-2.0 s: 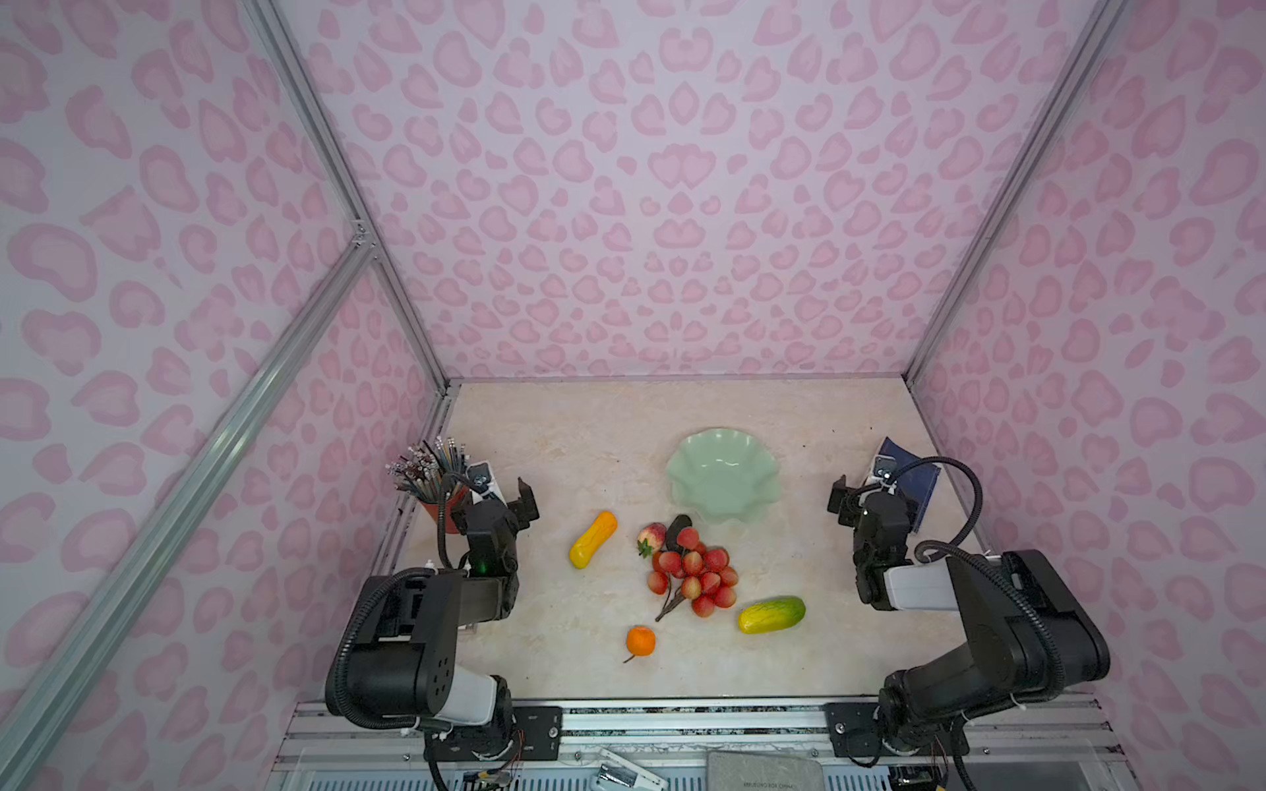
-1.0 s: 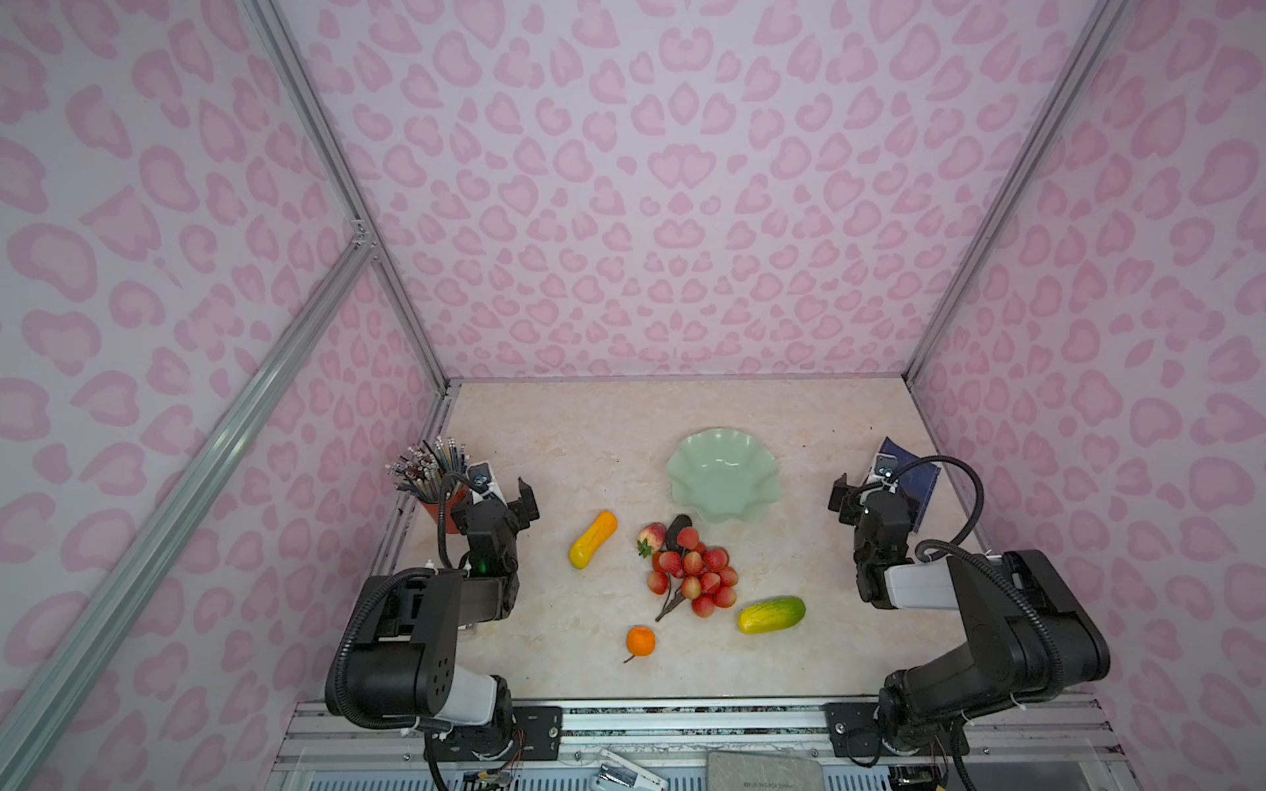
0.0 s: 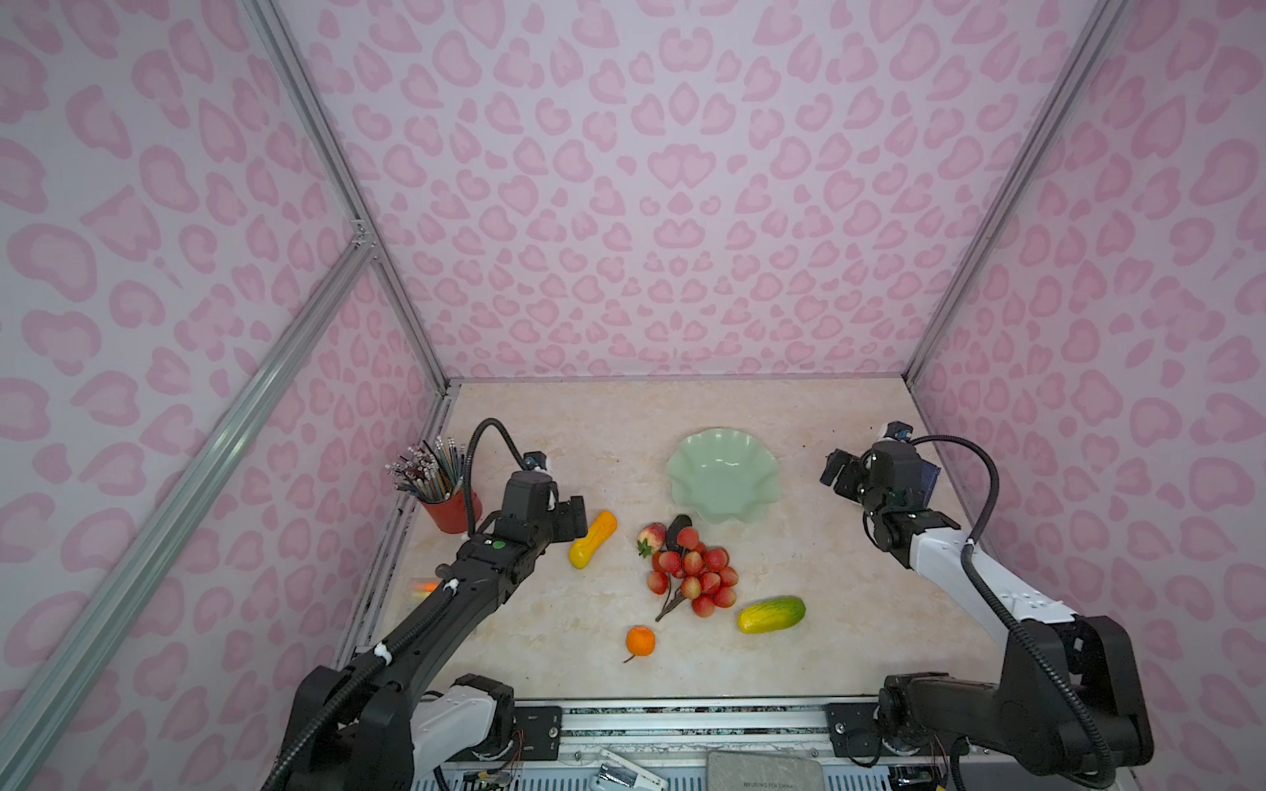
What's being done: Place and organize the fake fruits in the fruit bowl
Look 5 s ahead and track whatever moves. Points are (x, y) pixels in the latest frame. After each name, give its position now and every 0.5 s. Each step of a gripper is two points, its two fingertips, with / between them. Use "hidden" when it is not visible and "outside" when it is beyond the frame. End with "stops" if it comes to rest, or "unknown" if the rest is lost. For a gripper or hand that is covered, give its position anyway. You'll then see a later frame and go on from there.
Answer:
long orange-yellow fruit: (594, 538) (594, 538) (632, 516) (680, 488) (710, 475) (734, 481) stops
green-yellow mango: (772, 615) (772, 615) (772, 615) (772, 615) (772, 615) (772, 615) (772, 615) (766, 611) (762, 598) (786, 492) (760, 477)
robot's left gripper: (538, 509)/(583, 505) (572, 525)/(612, 527) (587, 536)/(607, 538) (661, 478)/(679, 484) (701, 471)/(722, 478) (697, 446)/(726, 455) (595, 436)/(645, 442) (529, 507)/(579, 496) (530, 540)/(576, 527) (552, 555)/(593, 547) (596, 591)/(631, 594)
robot's right gripper: (831, 457)/(878, 476) (828, 462)/(874, 481) (829, 463)/(875, 483) (828, 464)/(874, 484) (832, 478)/(879, 497) (790, 521)/(836, 530) (771, 598)/(819, 611) (756, 604)/(796, 628) (753, 593)/(770, 603) (775, 501)/(795, 505) (745, 473)/(763, 472)

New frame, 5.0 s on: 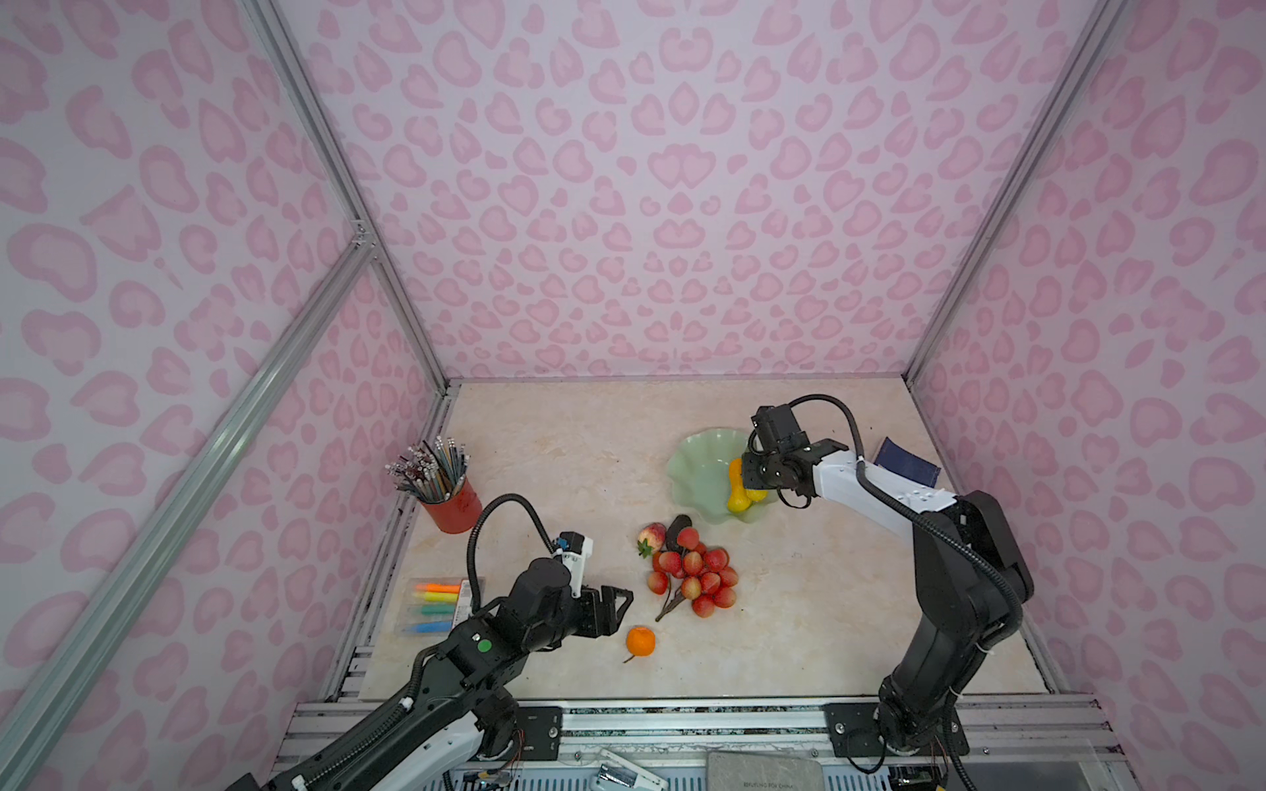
long orange-yellow fruit: (738, 484) (708, 481) stops
green-yellow mango: (758, 477) (732, 486) stops
small orange: (641, 641) (641, 641) (641, 641) (643, 633) hidden hidden (696, 484) hidden (696, 484) stops
robot's left gripper: (597, 593)/(632, 596) (605, 617)/(639, 622) (624, 626)/(657, 635) (637, 616)/(657, 623) (661, 501)/(681, 509) (686, 469)/(705, 477) (667, 444)/(701, 455) (545, 509)/(594, 503) (503, 549)/(552, 529) (499, 557)/(548, 537) (506, 559)/(555, 540)
robot's right gripper: (744, 472)/(761, 472) (735, 458)/(771, 459) (754, 455)/(798, 460) (761, 456)/(805, 463) (767, 455)/(810, 463) (783, 476)/(828, 483) (760, 469)/(805, 469) (666, 513)/(702, 495) (636, 549)/(662, 528) (635, 540)/(649, 529) (708, 471)/(725, 466)

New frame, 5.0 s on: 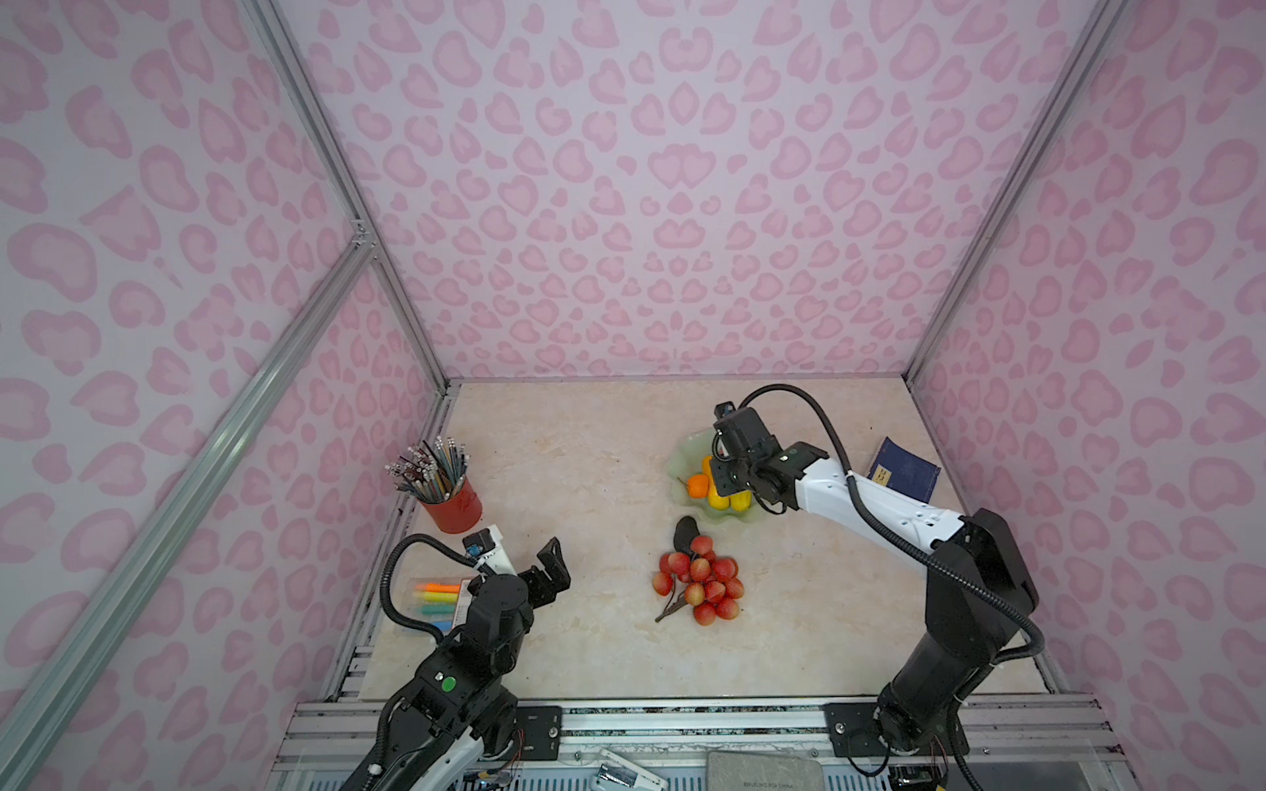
dark avocado: (684, 536) (684, 536) (684, 536) (684, 536) (682, 536) (677, 535) (661, 514) (694, 477) stops
bunch of red fruits: (698, 581) (698, 581) (698, 581) (698, 581) (698, 582) (698, 584) (694, 587) (694, 587) (694, 587) (692, 587) (672, 588)
robot's left gripper: (507, 559)/(556, 540) (524, 553)/(573, 537) (563, 527)/(612, 519) (658, 510)/(693, 516) (667, 525)/(701, 531) (670, 530)/(688, 532) (657, 489)/(675, 492) (696, 456)/(714, 461) (687, 451)/(719, 459) (594, 418)/(643, 421) (493, 514)/(545, 497)
robot's right gripper: (717, 470)/(734, 465) (750, 481)/(768, 477) (749, 463)/(788, 458) (777, 465)/(825, 466) (795, 464)/(845, 469) (804, 462)/(854, 468) (800, 465)/(848, 471) (808, 471)/(857, 478) (793, 488)/(838, 493) (720, 580)/(760, 578) (653, 567)/(688, 563)

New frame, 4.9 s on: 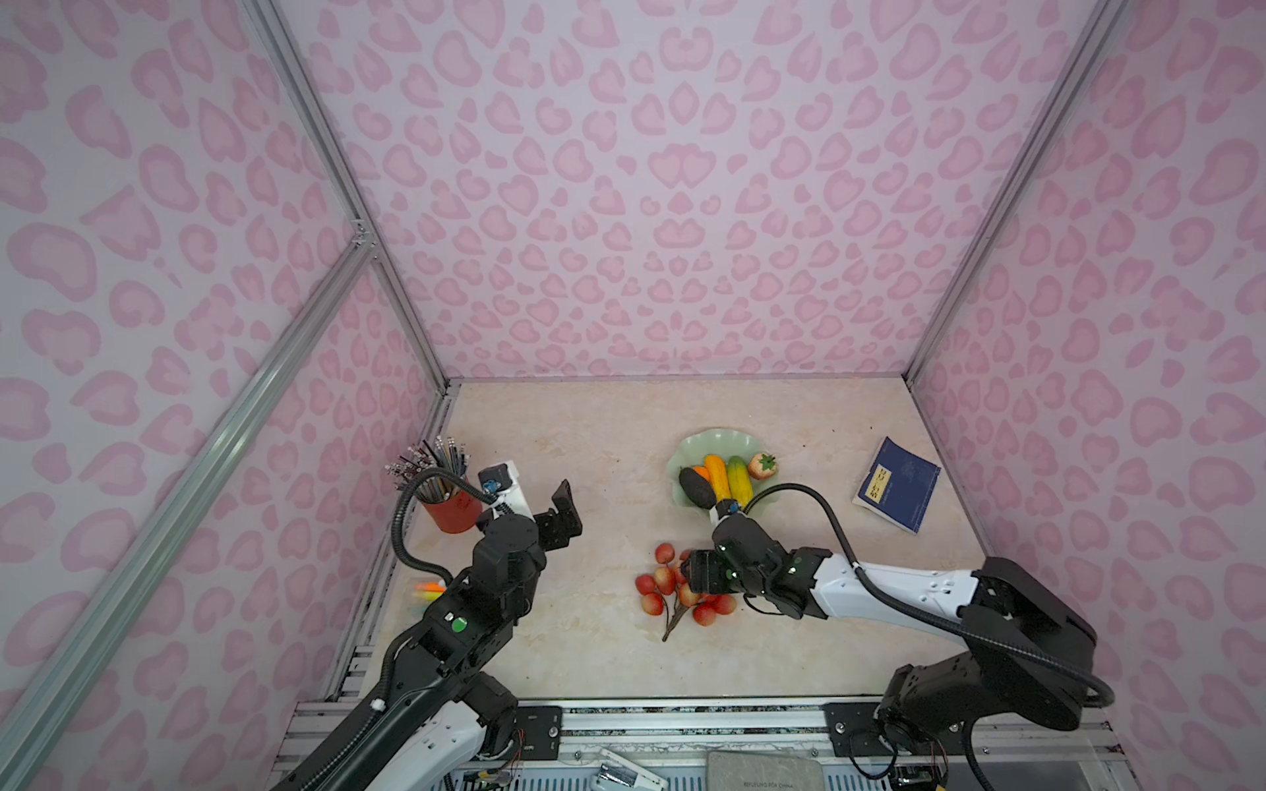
bunch of red fruits: (684, 587) (637, 591) (627, 591) (625, 590) (622, 589) (620, 589) (603, 585) (668, 479) (714, 443) (718, 450) (720, 453)
robot's left gripper: (514, 495)/(566, 483) (475, 538)/(524, 519) (480, 538)/(531, 519) (477, 540)/(526, 520) (480, 541)/(529, 520) (484, 539)/(533, 519) (492, 534)/(543, 517) (494, 530)/(546, 516) (502, 521)/(554, 511) (504, 512)/(559, 503) (464, 518)/(518, 502)
robot's right gripper: (681, 569)/(718, 568) (609, 545)/(642, 533) (630, 626)/(654, 605) (632, 642)/(655, 625) (644, 616)/(667, 601) (634, 631)/(649, 619) (631, 610)/(633, 608) (665, 491)/(668, 490) (726, 474)/(729, 473) (710, 484)/(757, 476) (800, 483)/(855, 483)

